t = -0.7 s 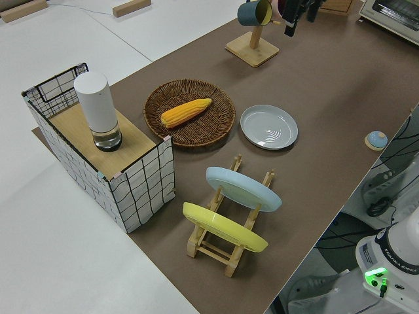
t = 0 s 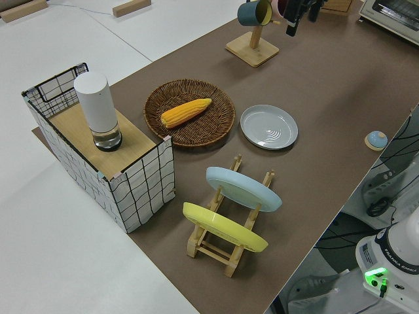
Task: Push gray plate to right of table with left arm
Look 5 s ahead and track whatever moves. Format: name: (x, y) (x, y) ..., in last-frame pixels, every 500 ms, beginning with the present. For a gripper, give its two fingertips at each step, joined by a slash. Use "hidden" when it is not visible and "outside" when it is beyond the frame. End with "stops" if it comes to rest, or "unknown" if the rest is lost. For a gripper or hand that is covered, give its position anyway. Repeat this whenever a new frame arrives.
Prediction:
gray plate: (269, 127) (269, 127) (269, 127) (269, 127) (269, 127) (269, 127) (269, 127) (273, 128) (284, 124) (298, 113) (312, 102)
robot gripper: (290, 35)/(312, 21) (291, 39)/(312, 24) (290, 46)/(310, 31) (281, 76)/(301, 60) (273, 106)/(291, 88) (265, 133)/(282, 115) (260, 149)/(277, 133) (260, 153)/(271, 143) (269, 144)/(275, 139) (284, 132)/(289, 128) (299, 120)/(303, 116)

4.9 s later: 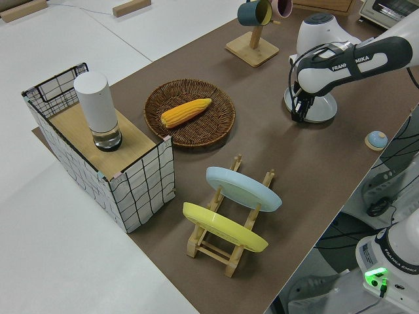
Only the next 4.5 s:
gray plate: (310, 103) (324, 93) (338, 82) (351, 72) (353, 68) (355, 64) stops
robot gripper: (297, 121)/(301, 118) (314, 111)/(317, 107) (331, 101)/(334, 97) (346, 91)/(349, 87) (348, 90)/(356, 81) (349, 89)/(361, 75) (338, 79)/(351, 65) (327, 70)/(341, 55) (309, 64)/(325, 50) (287, 61)/(306, 48)

